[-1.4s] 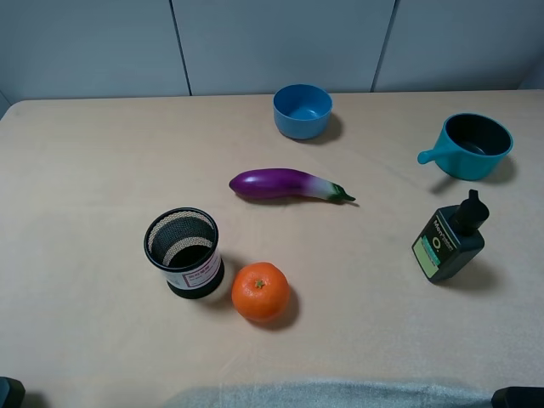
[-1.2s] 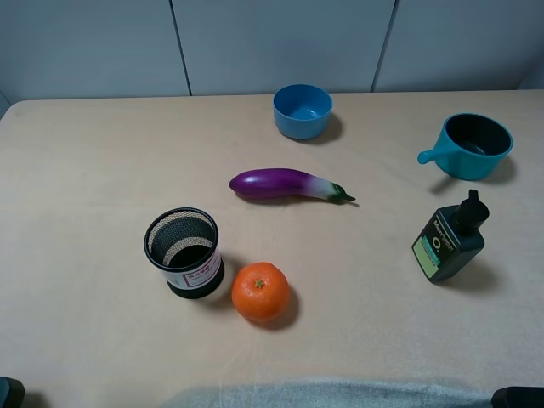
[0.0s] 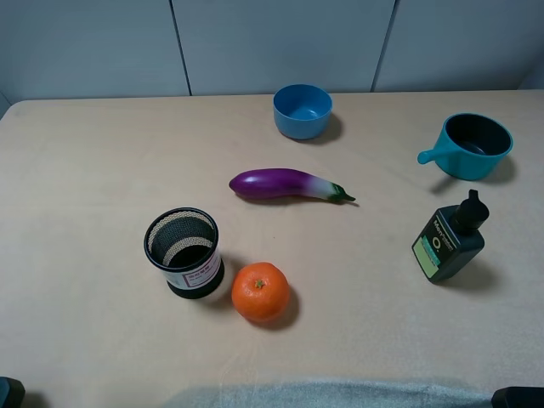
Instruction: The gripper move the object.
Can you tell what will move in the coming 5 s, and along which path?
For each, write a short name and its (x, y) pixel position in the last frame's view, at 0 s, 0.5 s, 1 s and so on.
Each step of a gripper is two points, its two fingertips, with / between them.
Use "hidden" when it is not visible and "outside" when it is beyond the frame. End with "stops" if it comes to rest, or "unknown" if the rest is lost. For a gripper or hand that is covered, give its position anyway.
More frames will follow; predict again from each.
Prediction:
black robot gripper: outside outside outside (502, 187)/(542, 176) (473, 200)/(542, 190) (454, 214)/(524, 203) (435, 228)/(505, 217) (423, 242)/(489, 233) (420, 244)/(485, 236) (437, 242)/(466, 236) (438, 241)/(465, 236)

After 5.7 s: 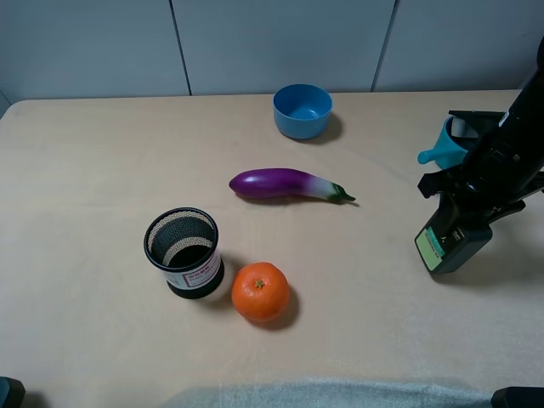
dark bottle with green label: (456, 229) (469, 214) (474, 184) (461, 136) (420, 91) (353, 67) (291, 55) (254, 55) (236, 59) (236, 79) (243, 97)
black robot gripper: (439, 233)/(468, 227) (451, 218)/(481, 212) (455, 187)/(486, 181) (441, 139)/(474, 133) (401, 95)/(433, 90) (336, 72)/(366, 65) (276, 60)/(305, 53) (241, 61)/(267, 54) (223, 67)/(248, 59) (224, 88)/(247, 80) (232, 105)/(254, 98)

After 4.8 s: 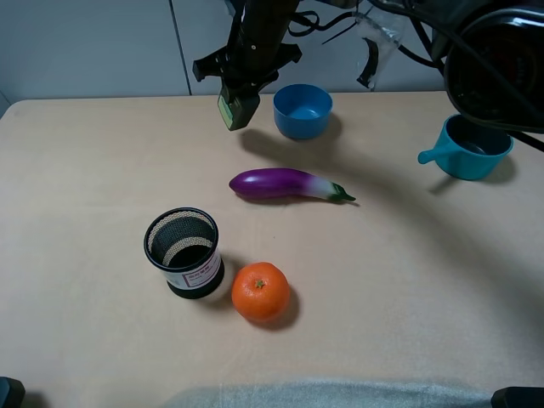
dark bottle with green label: (240, 91) (247, 103) (249, 109) (247, 109) (243, 109) stops
black robot gripper: (229, 99)/(251, 92) (236, 112)/(258, 105) (239, 118)/(260, 110) (236, 118)/(262, 109) (228, 119)/(265, 107) (222, 120)/(268, 105) (229, 110)/(276, 93) (239, 91)/(290, 73) (254, 61)/(315, 43) (269, 37)/(336, 20) (310, 44)/(401, 21)

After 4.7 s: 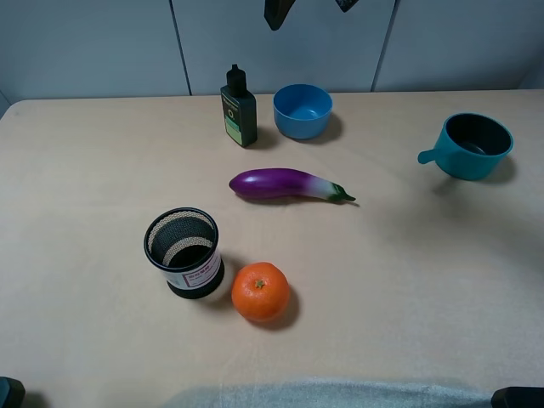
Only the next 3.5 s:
black robot gripper: (275, 29)/(344, 11) (331, 53)/(433, 27) (387, 77)/(523, 43) (453, 104)/(542, 71) outside outside outside outside

